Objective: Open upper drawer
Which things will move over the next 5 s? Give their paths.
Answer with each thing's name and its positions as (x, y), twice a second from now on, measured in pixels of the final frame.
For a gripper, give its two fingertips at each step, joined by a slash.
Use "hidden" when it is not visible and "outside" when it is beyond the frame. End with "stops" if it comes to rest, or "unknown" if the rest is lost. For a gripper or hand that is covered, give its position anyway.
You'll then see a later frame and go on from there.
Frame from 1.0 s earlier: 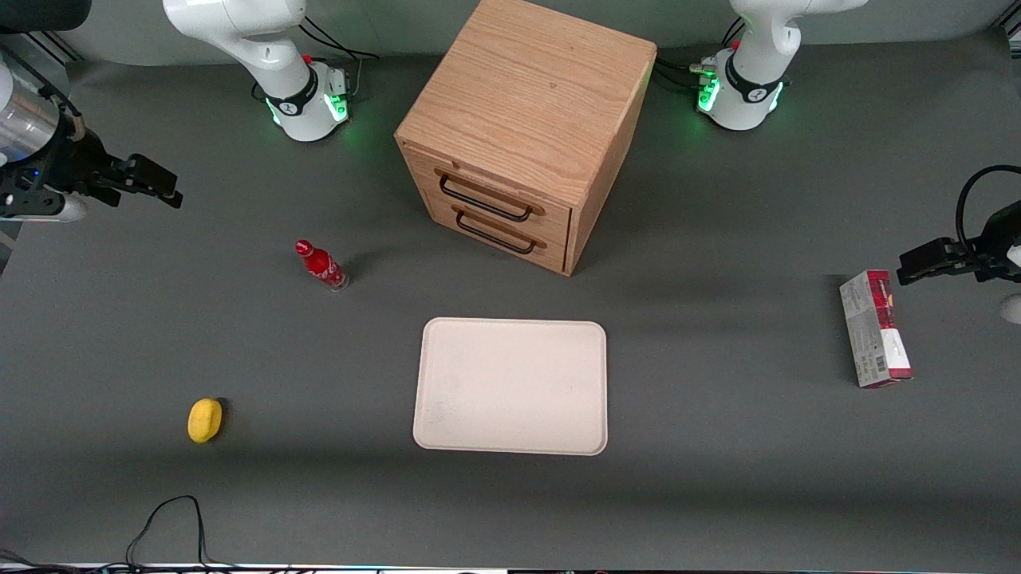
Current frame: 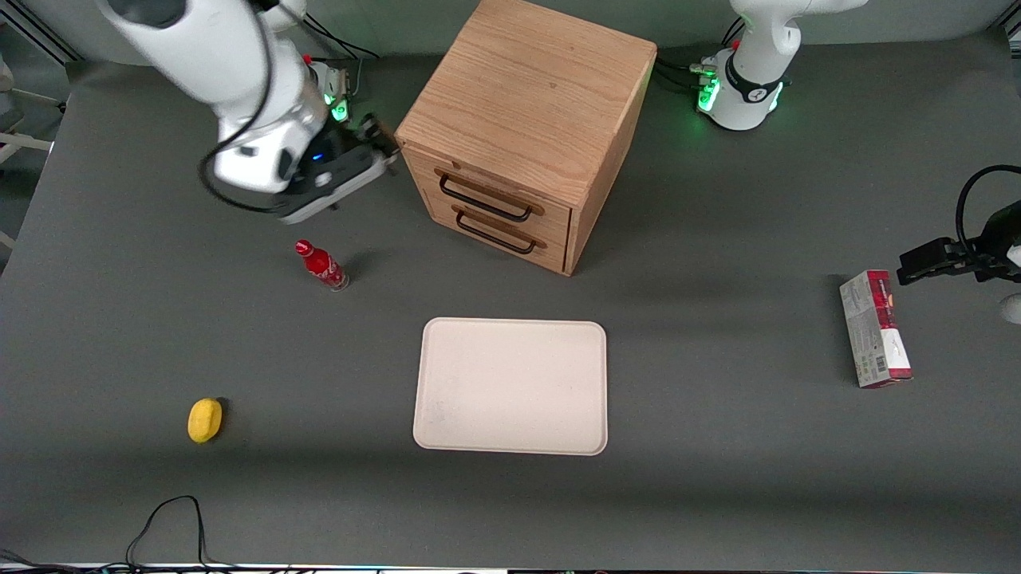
upper wooden drawer with black handle: (512, 148) (512, 148) (512, 148) (512, 148) (512, 148) (510, 154) (488, 194) (474, 221) (464, 238) (455, 254) (455, 255)
gripper: (336, 204)/(390, 172) (422, 177)/(458, 130) (442, 219)/(467, 172) (453, 231)/(477, 186) (464, 244)/(487, 201) (458, 259)/(480, 214) (439, 305)/(461, 260) (394, 350)/(417, 303) (377, 367)/(403, 319) (279, 401)/(322, 351) (183, 298)/(242, 274)

